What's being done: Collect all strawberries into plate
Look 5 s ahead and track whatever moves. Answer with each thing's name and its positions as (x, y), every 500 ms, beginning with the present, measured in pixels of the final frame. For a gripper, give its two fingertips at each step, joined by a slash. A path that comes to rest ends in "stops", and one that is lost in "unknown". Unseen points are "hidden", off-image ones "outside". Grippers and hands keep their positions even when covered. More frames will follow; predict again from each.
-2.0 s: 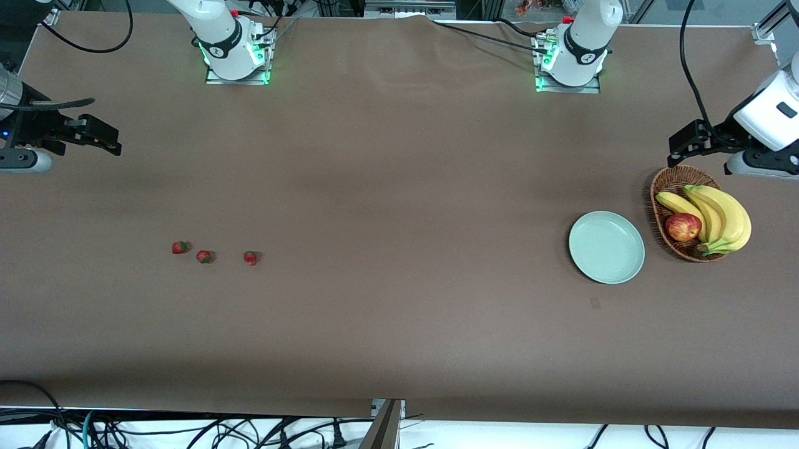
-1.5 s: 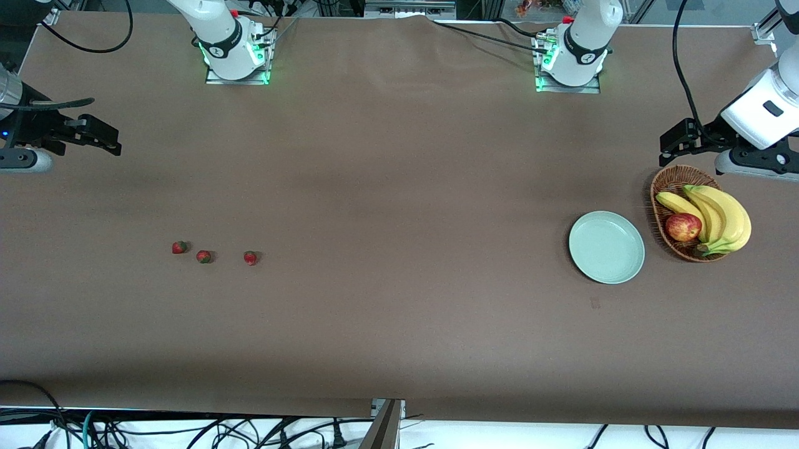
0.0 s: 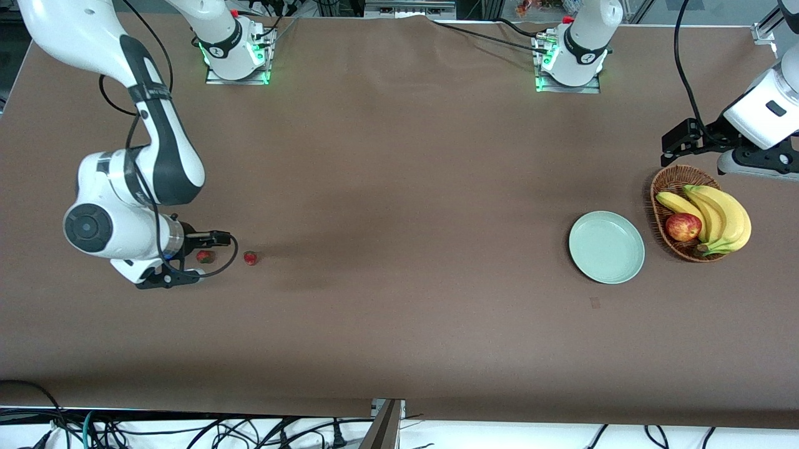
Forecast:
robot's right gripper: (188, 247)/(225, 243) (215, 250)/(249, 247) (232, 249)/(264, 246) (239, 249)/(260, 247) (252, 254)/(255, 254) (315, 250)/(318, 251) (273, 267)/(296, 267) (233, 276)/(266, 274) (239, 279)/(267, 276) (245, 280)/(257, 279) (303, 271)/(314, 272)

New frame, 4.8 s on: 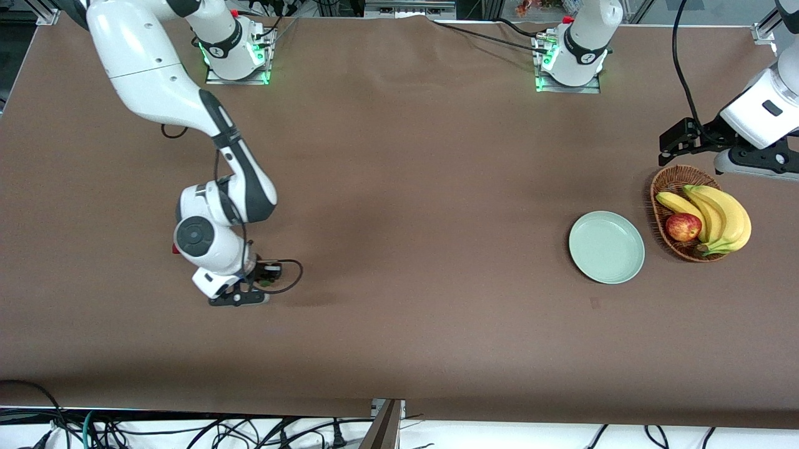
robot's left gripper: (660, 161)/(712, 168) (660, 161)/(712, 168) (660, 161)/(712, 168) (655, 161)/(708, 169) (643, 166)/(694, 174) (577, 215)/(618, 216) (486, 246)/(520, 241) (471, 228)/(502, 224) (458, 221)/(489, 218) (464, 221)/(479, 220) (474, 224)/(485, 223)
robot's right gripper: (260, 280)/(272, 279) (365, 254)/(376, 256) (446, 228)/(457, 228) (462, 220)/(480, 219) (411, 251)/(445, 254) (306, 287)/(341, 288) (226, 288)/(262, 285) (166, 282)/(201, 276) (181, 272)/(214, 267) (186, 259)/(218, 253) (197, 253)/(215, 249)

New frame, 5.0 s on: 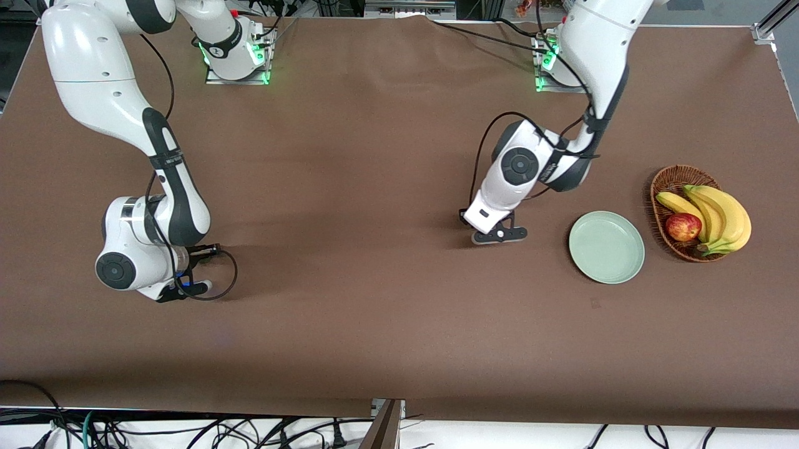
robot's left gripper: (473, 224)/(484, 223) (558, 224)/(571, 225) (605, 240)/(616, 244) (607, 241)/(627, 249) (602, 238)/(634, 251) (575, 229)/(610, 241) (537, 226)/(570, 232) (477, 234)/(510, 233) (455, 239)/(486, 236) (455, 239)/(476, 237) (490, 239)/(502, 239)
robot's right gripper: (196, 253)/(215, 249) (211, 256)/(221, 253) (292, 271)/(302, 271) (387, 262)/(397, 264) (449, 236)/(458, 238) (447, 230)/(475, 236) (342, 270)/(378, 273) (221, 274)/(257, 271) (156, 258)/(191, 252) (154, 250)/(187, 242) (153, 249)/(185, 241)

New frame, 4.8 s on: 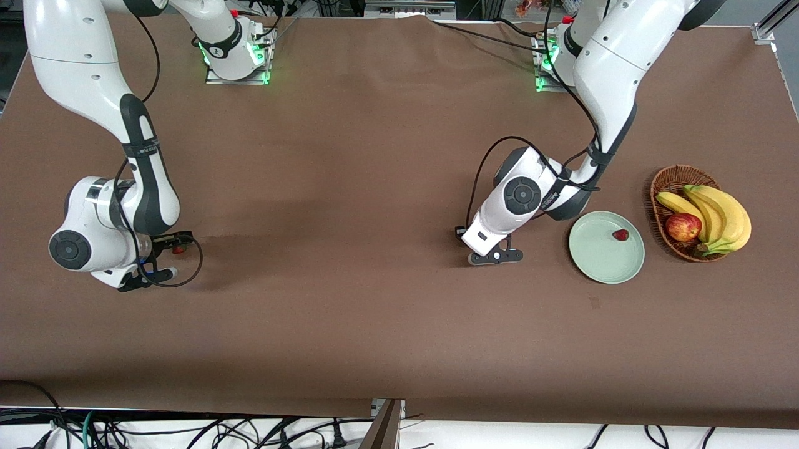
red strawberry: (180, 248) (180, 248) (180, 248) (180, 248) (179, 251) (231, 268) (350, 259) (436, 242) (461, 236) (471, 233) (481, 231)
robot's left gripper: (467, 240)/(477, 239) (530, 238)/(542, 238) (602, 242)/(614, 247) (597, 242)/(608, 247) (592, 240)/(615, 251) (591, 242)/(623, 258) (582, 243)/(616, 258) (544, 239)/(579, 248) (529, 237)/(561, 243) (523, 238)/(555, 242) (485, 236)/(515, 238)
robot's right gripper: (154, 248)/(187, 240) (153, 252)/(185, 243) (155, 253)/(186, 244) (165, 251)/(187, 244) (170, 250)/(183, 246) (218, 270)/(231, 267) (346, 261)/(359, 262) (435, 241)/(448, 243) (455, 233)/(475, 235) (414, 253)/(447, 258) (306, 271)/(344, 269)

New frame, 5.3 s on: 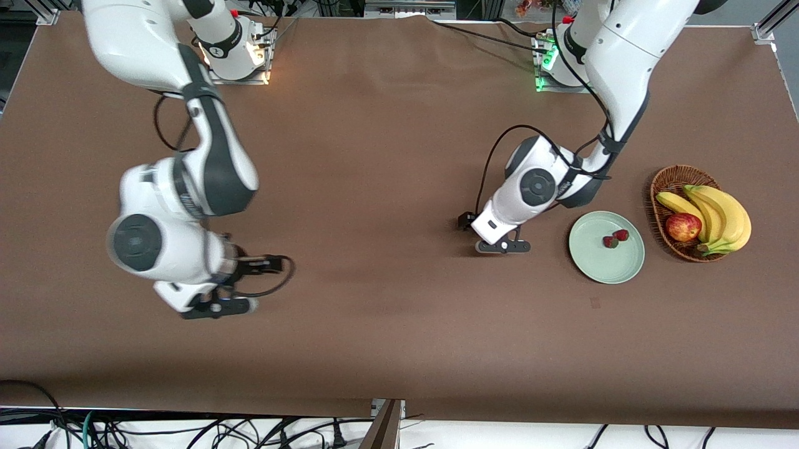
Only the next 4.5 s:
robot's left gripper: (466, 227)/(496, 228) (469, 229)/(498, 229) (479, 230)/(490, 230) (521, 239)/(534, 241) (596, 256)/(608, 262) (589, 253)/(611, 267) (607, 253)/(642, 274) (661, 257)/(711, 279) (679, 190)/(735, 195) (665, 166)/(719, 168)
robot's right gripper: (236, 273)/(276, 269) (125, 239)/(173, 235) (82, 175)/(131, 174) (64, 152)/(116, 151) stops

